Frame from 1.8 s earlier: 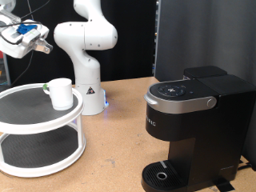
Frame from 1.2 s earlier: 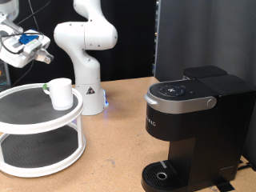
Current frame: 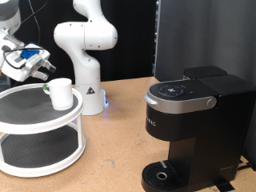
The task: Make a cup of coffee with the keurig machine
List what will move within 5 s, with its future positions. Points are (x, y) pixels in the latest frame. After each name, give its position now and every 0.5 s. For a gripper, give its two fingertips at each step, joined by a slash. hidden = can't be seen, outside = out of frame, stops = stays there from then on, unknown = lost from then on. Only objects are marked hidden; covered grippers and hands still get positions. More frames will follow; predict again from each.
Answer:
white mug with green-taped handle: (60, 94) (60, 94) (60, 94) (60, 94) (60, 94) (61, 93) (60, 86) (58, 75) (63, 79) (81, 88) (99, 94)
robot gripper: (46, 77)/(54, 70) (45, 83)/(54, 74) (44, 88)/(55, 78) (43, 94)/(55, 82) (46, 93)/(52, 86) (48, 90)/(51, 87) (48, 83)/(51, 80) (46, 73)/(48, 70) (51, 76)/(53, 73) (68, 84)/(71, 81) (86, 90)/(88, 86)

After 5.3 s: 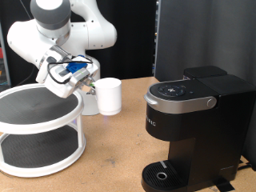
white mug with green-taped handle: (108, 96) (108, 103) (109, 115) (111, 126) (116, 133) (122, 137) (130, 141) (138, 145) (146, 148) (153, 152) (159, 155)
robot gripper: (94, 92)/(97, 88) (94, 98)/(97, 95) (96, 110)/(99, 106) (99, 121)/(101, 117) (104, 127)/(107, 124) (110, 132)/(113, 128) (118, 135)/(121, 132) (126, 140)/(129, 136) (133, 143)/(136, 139) (140, 146)/(143, 142) (146, 149)/(149, 145)

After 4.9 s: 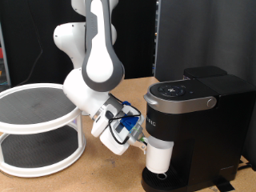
white mug with green-taped handle: (158, 154) (160, 159) (161, 163) (158, 164) stops
robot gripper: (145, 148)/(148, 144) (147, 153)/(150, 149) (149, 159)/(152, 151) (146, 161)/(151, 145) (141, 148)/(149, 130) (133, 138)/(143, 122) (127, 134)/(137, 118) (122, 115)/(133, 99) (119, 90)/(132, 76) (128, 76)/(137, 65) (144, 71)/(146, 64)

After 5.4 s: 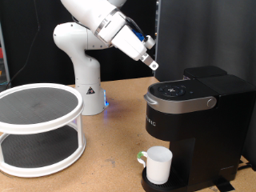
robot gripper: (156, 68)/(153, 64) (166, 56)/(173, 42) (168, 58)/(179, 37) (160, 71)/(169, 51) (160, 71)/(161, 59) (163, 69)/(155, 62) (175, 60)/(159, 55) (188, 57)/(168, 51) (194, 60)/(174, 52) (195, 68)/(176, 58) (189, 76)/(178, 70)

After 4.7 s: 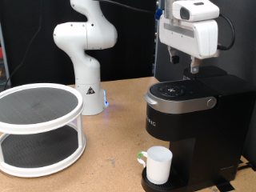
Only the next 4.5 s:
robot gripper: (194, 72)/(176, 62) (185, 78)/(179, 75) (180, 83)/(176, 81) (177, 85)/(174, 83) (174, 89)/(171, 88) (174, 91)/(170, 89) (173, 92)/(170, 90) stops

